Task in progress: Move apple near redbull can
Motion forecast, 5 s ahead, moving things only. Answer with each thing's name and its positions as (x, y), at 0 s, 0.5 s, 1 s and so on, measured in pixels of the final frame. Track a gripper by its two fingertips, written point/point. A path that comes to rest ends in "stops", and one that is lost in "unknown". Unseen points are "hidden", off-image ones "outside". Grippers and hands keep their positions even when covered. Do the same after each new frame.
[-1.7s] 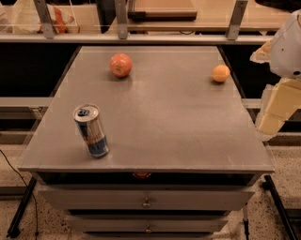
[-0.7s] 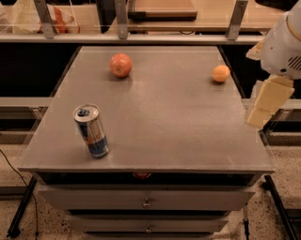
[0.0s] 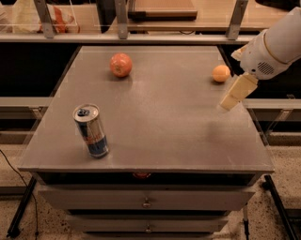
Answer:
cream two-finger gripper: (221, 110)/(232, 55) (219, 109)/(234, 54) (210, 101)/(229, 49) (198, 91)/(220, 45) (186, 87)/(203, 43) (174, 85)/(187, 42) (164, 83)/(175, 43) (154, 82)/(166, 43) (145, 80)/(159, 42) (137, 78)/(151, 41) (129, 78)/(143, 42)

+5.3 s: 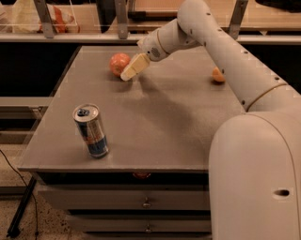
red apple: (121, 65) (121, 65) (120, 65) (123, 64) (127, 62) (132, 61) (135, 61) (134, 67) (134, 69) (131, 76) (127, 87)
cream two-finger gripper: (124, 77)/(138, 43) (121, 76)/(132, 47) (120, 72)/(124, 56) (123, 71)/(127, 55) (128, 69)/(131, 54) (133, 68)/(136, 52) (137, 69)/(139, 52) (139, 75)/(138, 55) (139, 76)/(137, 56) (138, 84)/(134, 63) (134, 96)/(129, 72)

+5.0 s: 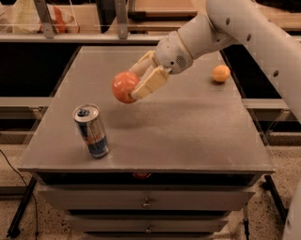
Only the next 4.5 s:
red apple: (127, 87) (120, 99) (113, 107) (111, 111) (109, 115) (109, 117) (111, 118) (113, 119) (119, 122) (122, 124)
cream two-finger gripper: (134, 96)/(129, 72) (128, 108)/(122, 83) (122, 116)/(115, 90) (120, 120)/(113, 95) (117, 125)/(110, 99) (117, 127)/(111, 101) (119, 128)/(112, 101) (122, 129)/(114, 98) (130, 135)/(118, 91) (135, 139)/(120, 86)

